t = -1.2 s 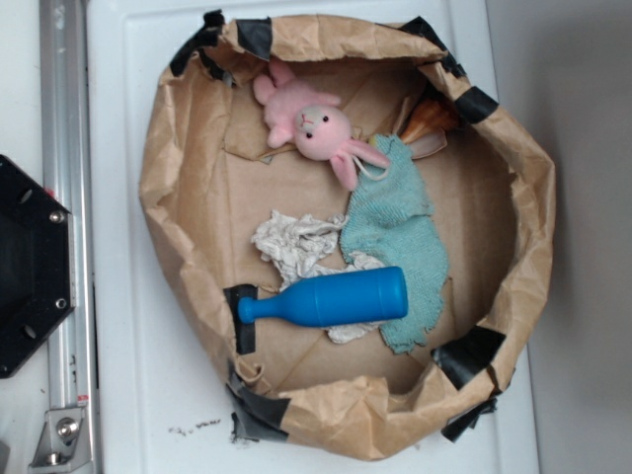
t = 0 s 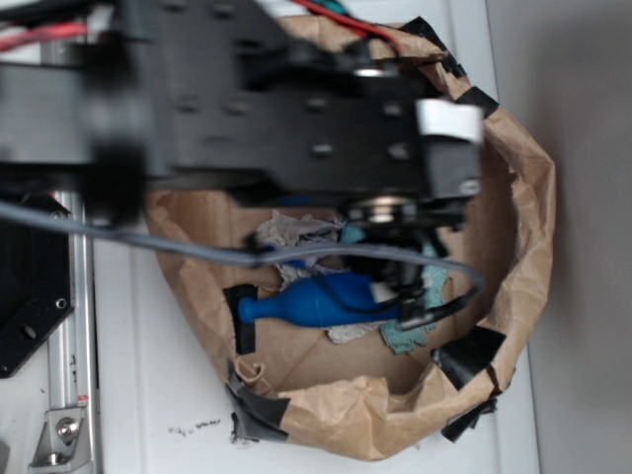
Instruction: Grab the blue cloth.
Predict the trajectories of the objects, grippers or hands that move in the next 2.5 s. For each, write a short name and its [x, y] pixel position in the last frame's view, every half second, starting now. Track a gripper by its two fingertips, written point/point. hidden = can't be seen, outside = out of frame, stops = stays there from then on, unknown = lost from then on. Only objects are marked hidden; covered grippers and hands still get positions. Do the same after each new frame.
blue-green cloth: [395, 242] [395, 242] [395, 242] [396, 241] [399, 238] [414, 232]
blue plastic bottle: [331, 299] [321, 301] [313, 304] [307, 305] [306, 302] [309, 315]
black robot gripper: [360, 123]/[365, 259] [405, 143]/[415, 269] [403, 179]/[411, 265] [406, 208]/[410, 253] [404, 199]/[407, 225] [420, 163]/[424, 193]

